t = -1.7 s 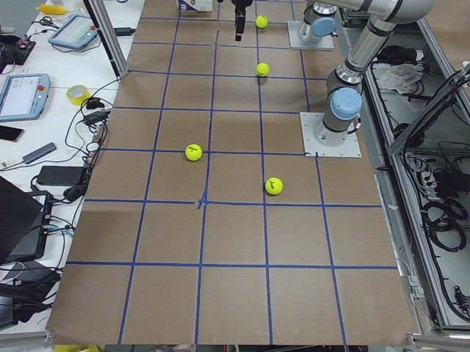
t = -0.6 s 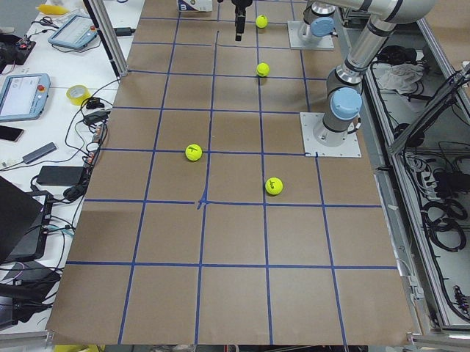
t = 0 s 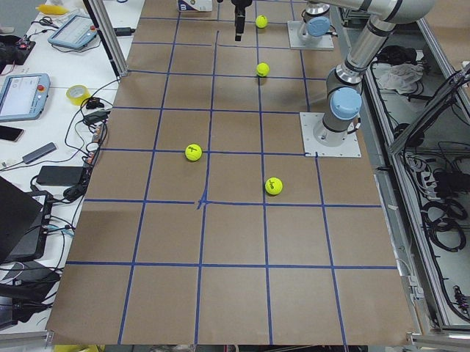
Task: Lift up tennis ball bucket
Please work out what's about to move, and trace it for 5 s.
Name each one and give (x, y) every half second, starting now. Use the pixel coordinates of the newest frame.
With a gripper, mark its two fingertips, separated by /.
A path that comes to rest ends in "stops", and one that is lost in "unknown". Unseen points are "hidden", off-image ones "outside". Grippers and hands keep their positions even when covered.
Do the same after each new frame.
clear tennis ball can with white label: (195, 4) (195, 4) (195, 4) (195, 4) (195, 4) (195, 4) (196, 8) (198, 13) (199, 19) (202, 32) (204, 45)
robot's right gripper: outside outside (182, 1)/outside (182, 7)/outside (183, 10)/(182, 1) (184, 10)/(182, 3) (181, 0)/outside (180, 6)/outside (187, 29)/(184, 21) (193, 47)/(190, 40) (199, 58)/(190, 53)

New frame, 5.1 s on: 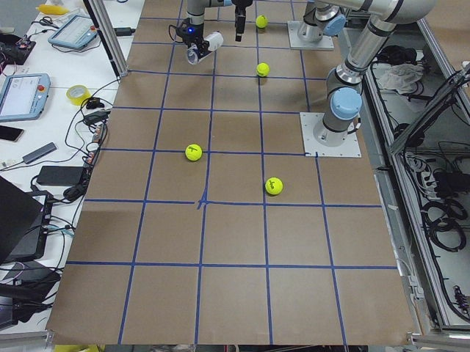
clear tennis ball can with white label: (205, 48) (204, 57) (203, 66) (203, 72) (203, 74) stops
robot's left gripper: (238, 43)/(237, 30) (237, 43)/(236, 30) (237, 43)/(236, 30) (237, 43)/(236, 30) (237, 43)/(236, 30) (236, 43)/(236, 31) (228, 46)/(229, 33) (210, 53)/(211, 39) (203, 73)/(204, 58) (197, 87)/(197, 71) (199, 90)/(198, 74)
robot's right gripper: (201, 61)/(191, 56) (203, 68)/(192, 66) (207, 75)/(195, 75) (208, 82)/(197, 81) (210, 80)/(193, 79) (201, 66)/(183, 64) (192, 38)/(174, 33) (196, 15)/(180, 8) outside outside outside

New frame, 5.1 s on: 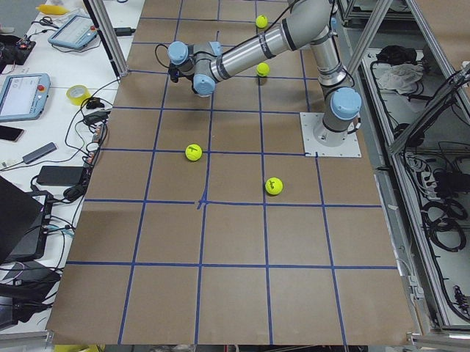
clear tennis ball can with white label: (203, 77) hidden hidden hidden (196, 66) (188, 67) (189, 71) stops
robot's left gripper: (200, 90)/(198, 74) (202, 91)/(200, 75) (201, 84)/(200, 76) (199, 74)/(199, 72) (196, 61)/(195, 59) (186, 54)/(186, 53) (189, 57)/(189, 56) (192, 57)/(192, 56) (190, 59)/(190, 58) (189, 63)/(189, 57) (188, 52)/(189, 40)

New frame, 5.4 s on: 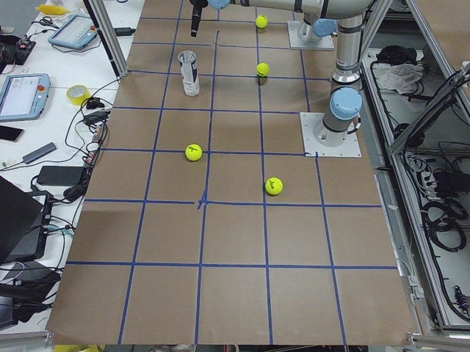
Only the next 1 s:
robot's left gripper: (196, 35)/(198, 23) (221, 38)/(222, 26) (228, 48)/(225, 34)

